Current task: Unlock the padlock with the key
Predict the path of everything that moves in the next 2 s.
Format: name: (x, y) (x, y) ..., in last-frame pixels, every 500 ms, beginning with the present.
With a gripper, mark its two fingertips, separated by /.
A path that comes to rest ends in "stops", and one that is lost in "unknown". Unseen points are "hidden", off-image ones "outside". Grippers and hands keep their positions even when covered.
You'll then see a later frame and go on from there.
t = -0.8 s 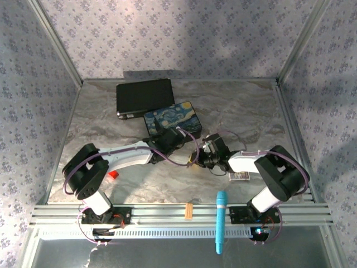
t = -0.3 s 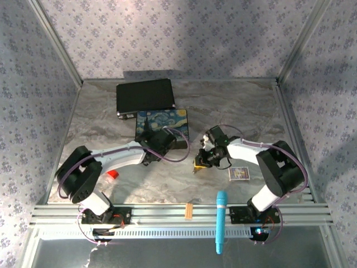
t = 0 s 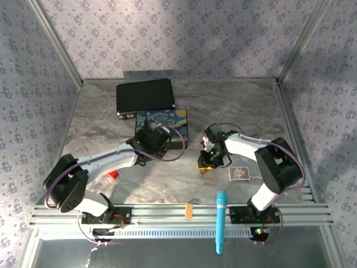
robot's left gripper: (143, 136)/(159, 147) (134, 132)/(154, 140) (97, 136)/(118, 132) (87, 142)/(106, 135) (99, 132)/(118, 129)
robot's right gripper: (200, 168)/(204, 168) (202, 166)/(213, 165) (224, 132)/(244, 131) (248, 134)/(267, 139) (240, 130)/(259, 132)

